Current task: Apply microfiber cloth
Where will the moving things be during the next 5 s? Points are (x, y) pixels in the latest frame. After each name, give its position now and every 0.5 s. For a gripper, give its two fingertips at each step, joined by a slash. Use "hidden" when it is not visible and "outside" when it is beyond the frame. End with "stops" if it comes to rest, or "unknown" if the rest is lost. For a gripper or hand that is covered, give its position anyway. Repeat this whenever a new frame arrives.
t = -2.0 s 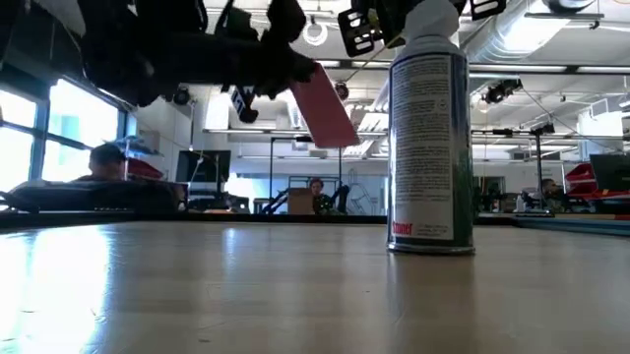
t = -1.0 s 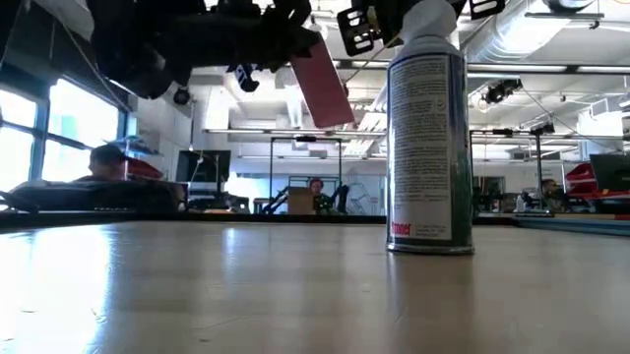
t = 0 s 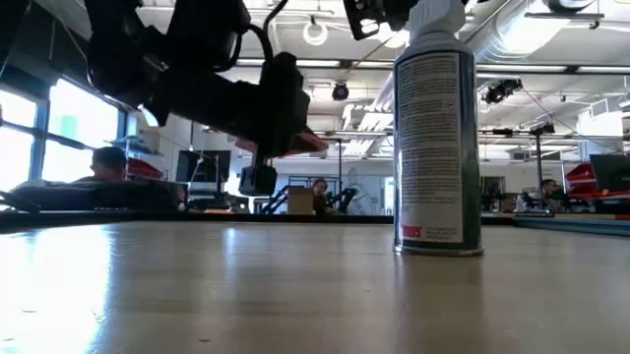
pink phone: (282, 141) (297, 135) (311, 129) (319, 124) (322, 123) (336, 124) (349, 126) (351, 107) (357, 98) (286, 120) (286, 90)
left gripper: (293, 130)/(289, 146) (315, 126)/(311, 141) (337, 122)/(333, 137) (349, 119)/(344, 134) (355, 119)/(348, 134) (372, 122)/(366, 138) (390, 126)/(383, 142) (391, 105)/(386, 119) (392, 95)/(390, 112) (317, 96)/(324, 108) (316, 41)/(312, 47)
right gripper: (416, 15)/(459, 9) (415, 19)/(458, 12) (413, 22)/(456, 15) (413, 25)/(456, 18) (413, 27)/(455, 19) (413, 27)/(455, 18) (412, 27)/(454, 18) (411, 29)/(450, 19) (412, 22)/(446, 13) outside outside

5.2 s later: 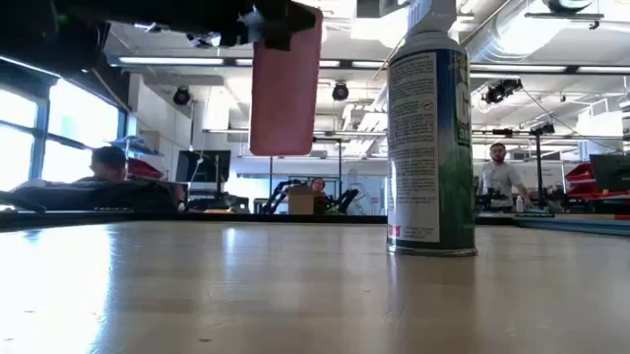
pink phone: (285, 79) (221, 49) (195, 62) (211, 103) (294, 131) (338, 119) (365, 103) (391, 87) (389, 84) (387, 87) (390, 92)
aerosol spray can: (431, 127) (431, 127) (405, 137) (365, 151) (345, 158) stops
left gripper: (316, 19)/(307, 23) (263, 5)/(255, 6) (238, 8)/(232, 11) (250, 27)/(244, 34) (319, 61)/(312, 67) (348, 62)/(339, 70) (375, 41)/(365, 51) (402, 21)/(391, 32) (413, 10)/(402, 23) (414, 15)/(403, 28) (412, 28)/(400, 42)
right gripper: outside (434, 103)/(463, 110) (399, 140)/(433, 140) (350, 189)/(388, 182) (369, 187)/(393, 180) (468, 163)/(489, 152) outside outside outside outside outside

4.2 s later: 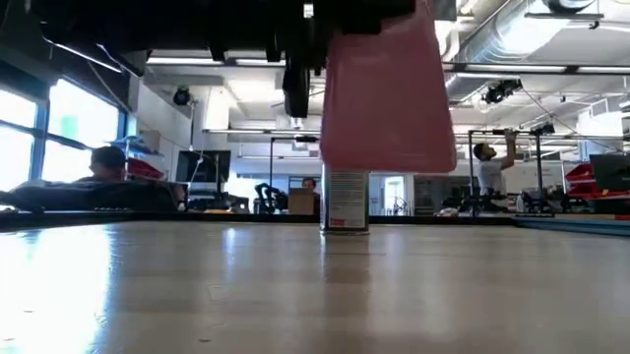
pink phone: (386, 84) (389, 89) (391, 95) (394, 100) (405, 72) (373, 94) (350, 165) (355, 201) (363, 198) stops
blue microfiber cloth: hidden hidden hidden (418, 79) (447, 65) (482, 88) (464, 142) (429, 171) (396, 169) (445, 189) (464, 144)
left gripper: (415, 7)/(405, 20) (413, 20)/(402, 33) (411, 34)/(399, 47) (408, 47)/(396, 61) (401, 28)/(387, 43) (367, 55)/(354, 71) (339, 125)/(326, 139) (337, 160)/(322, 175) (349, 145)/(334, 162) stops
right gripper: outside outside outside (364, 41)/(379, 47) (408, 10)/(422, 15) (470, 50)/(479, 57) (451, 108)/(460, 116) (408, 151)/(418, 158) (366, 143)/(374, 150) (418, 167)/(427, 173) (442, 103)/(453, 107)

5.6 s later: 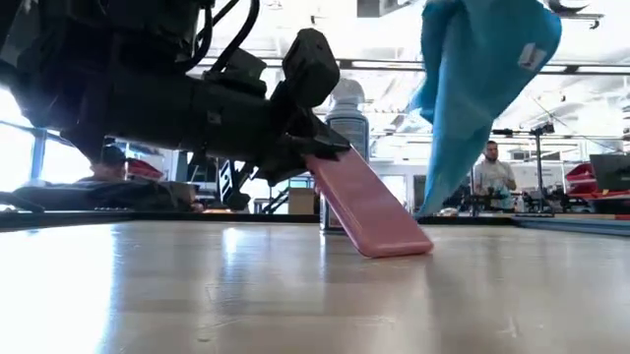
pink phone: (366, 202) (366, 202) (366, 203) (360, 206) (362, 205) (367, 203) (364, 203) (367, 202) (379, 198) (394, 194) (398, 193)
blue microfiber cloth: (477, 71) (487, 131) (431, 183) (389, 199) (406, 194) (421, 196) (434, 199) (430, 198) (441, 196) (462, 193) (462, 177)
left gripper: (350, 147)/(335, 163) (350, 146)/(335, 162) (351, 148)/(335, 165) (345, 156)/(328, 173) (348, 155)/(331, 172) (351, 150)/(335, 167) (348, 153)/(331, 170) (353, 147)/(337, 164) (376, 134)/(360, 152) (403, 120)/(388, 138) (404, 117)/(392, 136)
right gripper: (463, 0)/(474, 0) (472, 55)/(484, 60) (408, 152)/(418, 160) (340, 163)/(349, 171) (352, 172)/(362, 179) (359, 174)/(370, 180) (390, 172)/(400, 178) (387, 169)/(397, 176) (393, 163)/(403, 170) (409, 151)/(419, 158) (411, 130)/(421, 137)

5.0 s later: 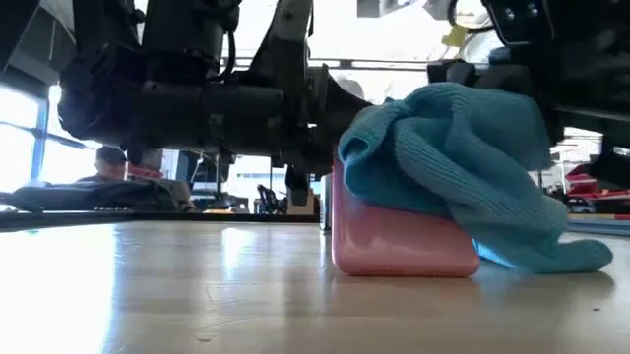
pink phone: (398, 193) (397, 193) (392, 192) (371, 177) (369, 171) (372, 168) (373, 162) (380, 163) (387, 164) (393, 165) (399, 165)
blue microfiber cloth: (462, 177) (481, 189) (480, 157) (467, 178) (459, 179) (441, 185) (401, 184) (417, 193) (446, 201) (457, 187) (469, 174)
left gripper: (404, 117)/(392, 136) (413, 113)/(398, 133) (406, 113)/(393, 132) (406, 92)/(393, 110) (397, 92)/(385, 110) (391, 104)/(378, 120) (389, 104)/(374, 122) (398, 104)/(382, 124) (406, 102)/(391, 122) (401, 105)/(385, 125) (396, 107)/(379, 127)
right gripper: (411, 130)/(421, 137) (426, 144)/(436, 150) (443, 92)/(453, 99) (422, 128)/(432, 135) (414, 130)/(423, 137) (400, 141)/(410, 148) (358, 131)/(367, 138) (367, 145)/(377, 152) (387, 154)/(397, 162) (400, 141)/(410, 149) (413, 128)/(423, 136)

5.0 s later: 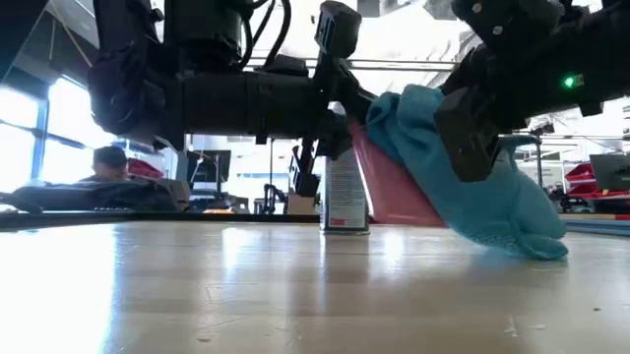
pink phone: (399, 165) (404, 142) (405, 130) (401, 132) (398, 134) (396, 135) (394, 128) (390, 132) (382, 135) (375, 139) (370, 141)
blue microfiber cloth: (469, 174) (483, 143) (485, 129) (470, 141) (454, 153) (466, 165) (463, 157) (449, 162) (439, 159) (428, 156) (422, 154)
left gripper: (396, 107)/(379, 127) (405, 91)/(389, 114) (409, 85)/(394, 109) (406, 92)/(393, 116) (403, 100)/(392, 124) (402, 102)/(391, 126) (399, 101)/(388, 125) (391, 110)/(381, 133) (377, 119)/(371, 139) (364, 128)/(362, 145) (355, 133)/(356, 148)
right gripper: (413, 128)/(423, 136) (458, 80)/(468, 88) (472, 57)/(482, 65) (440, 72)/(450, 79) (408, 87)/(418, 94) (415, 100)/(425, 107) (411, 91)/(421, 98) (384, 100)/(394, 107) (387, 100)/(397, 107) stops

